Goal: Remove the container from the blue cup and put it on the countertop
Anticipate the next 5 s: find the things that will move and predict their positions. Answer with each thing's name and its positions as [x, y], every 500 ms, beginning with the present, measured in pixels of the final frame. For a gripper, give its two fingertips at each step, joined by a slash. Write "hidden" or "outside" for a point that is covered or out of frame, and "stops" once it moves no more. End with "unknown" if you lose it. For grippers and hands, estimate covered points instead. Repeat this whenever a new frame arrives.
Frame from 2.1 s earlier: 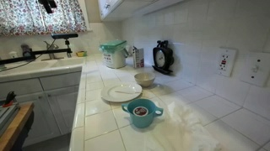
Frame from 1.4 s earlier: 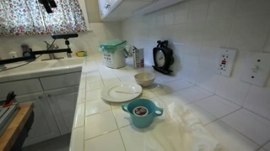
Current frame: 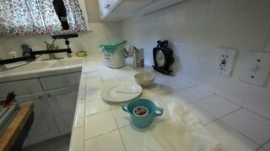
gripper: [67, 28]/[66, 30] [78, 49]/[80, 47] [90, 73]/[97, 65] [105, 95]/[113, 81] [125, 114]/[131, 96] [140, 115]/[142, 98] [142, 109]/[142, 102] [140, 112]/[141, 104] [138, 114]/[139, 106] [136, 118]/[138, 105] [135, 119]/[137, 108]

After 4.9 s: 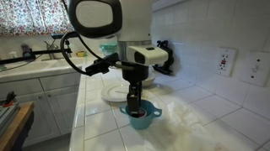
white coffee pod with dark red lid: [139, 117] [138, 118] [137, 117] [137, 116] [137, 112] [140, 99] [143, 84] [154, 88] [164, 95] [167, 97] [165, 95]
gripper: [135, 119]/[137, 108] [135, 121]/[137, 108] [135, 121]/[137, 109] [134, 123]/[136, 112] [134, 120]/[136, 111] [133, 101]/[134, 94] [138, 83]/[138, 78] [156, 96]/[153, 90] [167, 103]/[163, 98] [169, 106]/[165, 100] [165, 100]/[161, 95]

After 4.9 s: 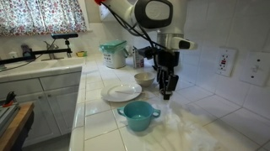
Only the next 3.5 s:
gripper: [167, 100]/[162, 96] [165, 101]/[160, 97] [165, 100]/[160, 96] [167, 98]/[157, 92] [165, 94]/[155, 89] [154, 89]/[146, 83] [128, 72]/[123, 67] [92, 46]/[94, 46]

